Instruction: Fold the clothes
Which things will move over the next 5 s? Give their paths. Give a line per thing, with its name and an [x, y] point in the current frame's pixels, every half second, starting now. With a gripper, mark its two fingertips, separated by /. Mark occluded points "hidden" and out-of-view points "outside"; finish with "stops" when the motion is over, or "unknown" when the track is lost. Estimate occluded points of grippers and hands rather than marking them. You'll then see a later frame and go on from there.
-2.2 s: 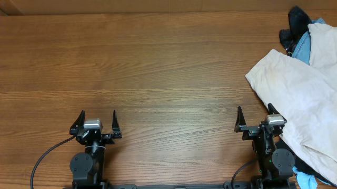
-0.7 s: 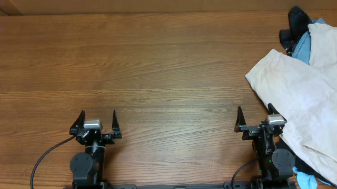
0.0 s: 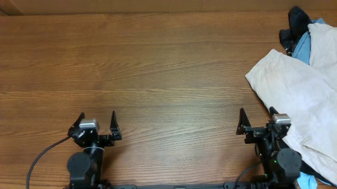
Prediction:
beige shorts: [308, 98] [308, 98] [308, 98] [308, 98] [308, 97] [309, 93] [269, 85] [230, 77] stops
robot's left gripper: [85, 114]/[113, 112] [75, 105]/[106, 103] [80, 98]/[110, 96] [80, 98]/[111, 96] [80, 98]/[111, 96] [80, 95]/[110, 93] [79, 92]/[110, 90] [78, 88]/[109, 87] [105, 89]/[131, 88] [163, 114]/[183, 107] [188, 119]/[202, 110]
robot's right gripper: [241, 109]/[269, 108] [243, 96]/[273, 95] [242, 73]/[270, 72] [245, 99]/[270, 97] [266, 97]/[267, 97] [254, 72]/[254, 72] [190, 43]/[190, 43] [165, 31]/[184, 26] [244, 47]/[274, 52] [268, 53]/[297, 64] [266, 54]/[295, 66]

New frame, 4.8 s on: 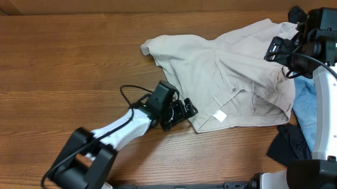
beige shorts: [228, 78] [229, 78] [204, 82] [148, 85] [147, 85] [144, 94] [141, 100] [140, 101] [139, 100] [132, 86] [104, 79]
robot's left gripper: [179, 122]/[197, 111] [199, 118]/[200, 117] [134, 94]/[134, 94] [102, 113]/[113, 92] [133, 134]/[144, 117] [137, 143]/[137, 143] [114, 150]/[114, 150] [112, 146]/[112, 146] [110, 144]/[111, 144] [88, 95]/[89, 95] [51, 44]/[51, 44]
robot's right gripper: [267, 54]/[295, 65] [266, 54]/[295, 66] [266, 54]/[295, 66] [266, 55]/[294, 66] [266, 56]/[294, 67] [260, 63]/[287, 73] [225, 95]/[244, 101] [222, 113]/[236, 118] [227, 117]/[227, 117] [227, 90]/[227, 90] [258, 31]/[258, 31]

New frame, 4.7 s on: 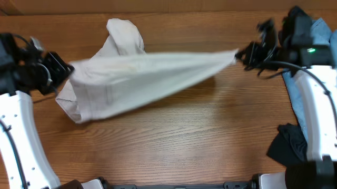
beige shorts: [127, 75] [83, 82] [48, 88] [122, 55] [167, 58] [162, 77] [156, 79] [153, 79] [153, 79] [154, 79] [156, 79]
robot's left gripper: [71, 67]/[71, 67] [23, 38]/[23, 38] [19, 33]/[19, 33] outside [141, 45]/[141, 45] [141, 69]/[141, 69] [109, 52]/[110, 52] [110, 55]/[110, 55] [110, 57]/[110, 57] [107, 57]/[107, 57] [100, 57]/[100, 57]
robot's right gripper: [238, 53]/[238, 53] [286, 20]/[286, 20] [291, 31]/[291, 31] [267, 33]/[268, 33] [272, 34]/[272, 34] [260, 48]/[268, 50] [225, 90]/[232, 91] [205, 105]/[218, 106] [206, 99]/[215, 100] [215, 105]/[215, 105] [251, 87]/[251, 87]

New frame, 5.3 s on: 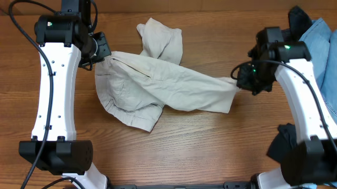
beige shorts: [156, 79] [154, 80] [153, 80] [153, 80] [153, 79] [153, 79] [153, 79] [153, 79] [153, 79] [155, 77] [163, 70]
robot's left gripper: [100, 57]/[100, 57] [100, 58]/[100, 58] [100, 58]/[100, 58] [100, 58]/[100, 58] [100, 59]/[100, 59] [99, 59]/[100, 59] [99, 59]/[100, 59] [99, 59]/[100, 59] [99, 59]/[100, 59] [100, 59]/[100, 59] [93, 46]/[93, 46]
robot's right gripper: [240, 87]/[240, 87] [226, 79]/[229, 80] [223, 87]/[232, 88] [219, 81]/[225, 81] [213, 67]/[223, 68] [234, 62]/[245, 65] [210, 84]/[220, 83] [208, 80]/[220, 79] [210, 80]/[216, 80] [219, 80]/[219, 80] [247, 61]/[247, 61]

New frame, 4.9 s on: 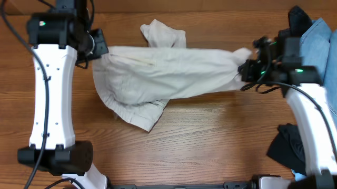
beige shorts: [161, 74] [174, 52] [167, 60] [169, 43] [189, 24] [182, 70] [182, 78] [183, 85] [176, 38] [190, 19] [187, 80]
robot's left gripper: [96, 51]/[96, 51] [51, 36]/[51, 36] [50, 40]/[50, 40] outside [95, 15]/[95, 15] [106, 49]/[106, 49] [76, 22]/[76, 22] [51, 33]/[51, 33] outside [94, 21]/[94, 21] [126, 84]/[126, 83]
robot's right gripper: [242, 67]/[242, 67] [287, 40]/[288, 40] [288, 46]/[289, 46] [251, 7]/[251, 8] [273, 22]/[274, 22] [256, 64]/[257, 64] [297, 24]/[298, 24] outside outside [285, 20]/[286, 21] [258, 93]/[258, 93]

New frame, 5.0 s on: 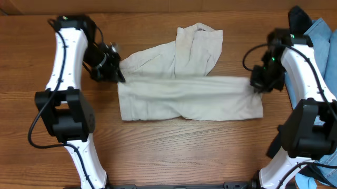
beige shorts: [187, 80] [188, 86] [188, 91] [188, 96] [189, 97] [189, 97] [180, 92] [164, 83] [144, 74] stops
robot's left gripper: [126, 84]/[126, 83] [135, 110]/[135, 110] [137, 132]/[144, 130] [131, 97]/[138, 94] [126, 85]/[135, 81] [119, 76]/[129, 71] [127, 75]/[129, 74] [93, 40]/[98, 36] [105, 79]/[125, 66] [104, 101]/[127, 91] [89, 101]/[112, 92]
robot's right gripper: [258, 93]/[258, 93] [267, 108]/[267, 108] [268, 116]/[274, 119] [279, 119]/[281, 119] [277, 105]/[285, 108] [285, 88]/[298, 94] [285, 88]/[297, 94] [283, 84]/[294, 89] [267, 79]/[279, 83] [234, 88]/[247, 92] [226, 89]/[238, 93]

